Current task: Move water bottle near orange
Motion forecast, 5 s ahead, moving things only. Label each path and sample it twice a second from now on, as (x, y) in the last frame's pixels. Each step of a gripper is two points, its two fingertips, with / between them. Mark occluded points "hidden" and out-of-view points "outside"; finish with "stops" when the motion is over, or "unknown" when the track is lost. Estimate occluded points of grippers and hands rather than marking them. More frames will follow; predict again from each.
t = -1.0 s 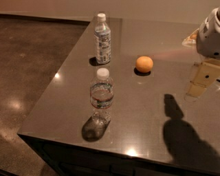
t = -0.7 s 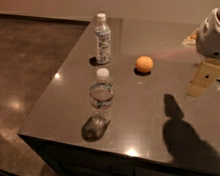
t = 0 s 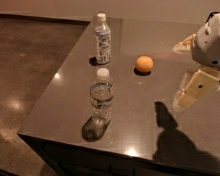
clear water bottle with red-striped label: (102, 97) (102, 97) (102, 97) (102, 97) (102, 97) (102, 96) (103, 95) (122, 80) (142, 64) (151, 58) (154, 57)
robot gripper: (176, 109)/(173, 49) (156, 119)/(157, 58) (131, 123)/(139, 63) (113, 123)/(126, 65) (100, 126)/(116, 68) (93, 117)/(106, 73) (93, 101)/(102, 80) (112, 82)/(122, 65) (132, 65)/(142, 52) (141, 58)/(151, 46) (145, 57)/(154, 45)

